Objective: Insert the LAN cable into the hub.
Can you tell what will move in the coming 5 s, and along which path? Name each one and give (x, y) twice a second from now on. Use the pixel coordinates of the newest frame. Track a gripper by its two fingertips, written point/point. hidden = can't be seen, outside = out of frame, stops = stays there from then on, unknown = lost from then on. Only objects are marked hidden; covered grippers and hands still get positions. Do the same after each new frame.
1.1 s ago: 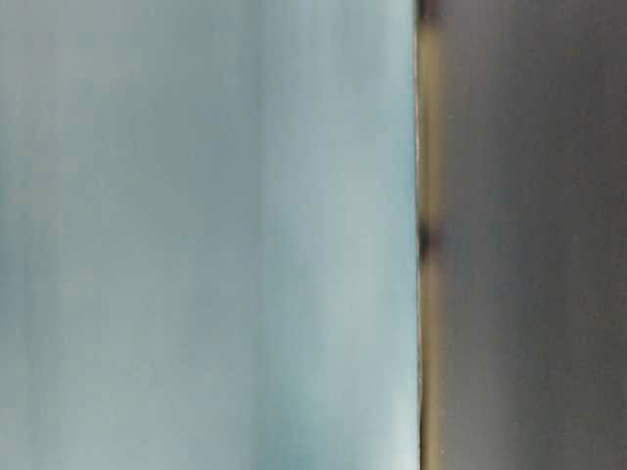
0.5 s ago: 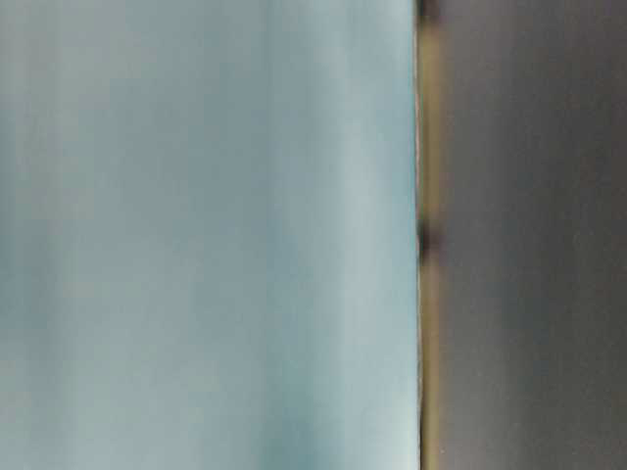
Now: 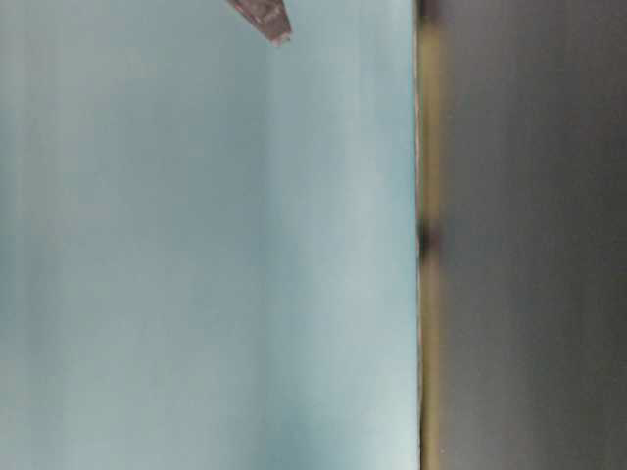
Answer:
grey USB hub: hidden hidden hidden hidden hidden hidden (508, 419) (496, 437) (501, 443) (516, 443) (525, 402)
left gripper: outside outside outside (625, 396)/(625, 390) (601, 403)/(594, 396) (559, 416)/(542, 407) (524, 430)/(499, 420) (513, 451)/(486, 440) (518, 456)/(490, 445) (533, 457)/(505, 444) (544, 416)/(515, 401)
right gripper: (283, 41)/(283, 41) (298, 66)/(298, 66) (302, 63)/(302, 63) (306, 60)/(306, 60) (348, 68)/(354, 63) (414, 83)/(429, 71) (494, 102)/(514, 83) (614, 135)/(625, 110) (625, 123)/(625, 110) (625, 121)/(625, 112) (622, 150)/(616, 147)

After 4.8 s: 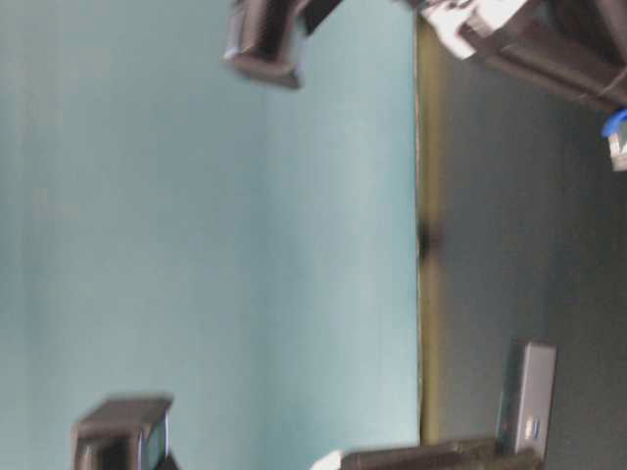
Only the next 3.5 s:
grey USB hub: (523, 443) (527, 384) (534, 380) (535, 379) (537, 375) (544, 375) (541, 367) (539, 360)
blue LAN cable: (621, 122) (593, 129) (569, 150) (567, 153) (573, 152) (580, 153) (592, 169) (600, 181)
left gripper: (541, 457)/(513, 444) (548, 399)/(518, 384) (559, 399)/(526, 380) (560, 399)/(527, 380) (563, 392)/(530, 374) (572, 392)/(539, 372) (570, 375)/(538, 356) (567, 363)/(536, 345)
right gripper: (625, 119)/(625, 114) (610, 174)/(601, 171) (579, 210)/(570, 206) (574, 218)/(566, 214) (580, 221)/(573, 217) (586, 227)/(578, 223) (600, 220)/(592, 216) (609, 214)/(602, 211)

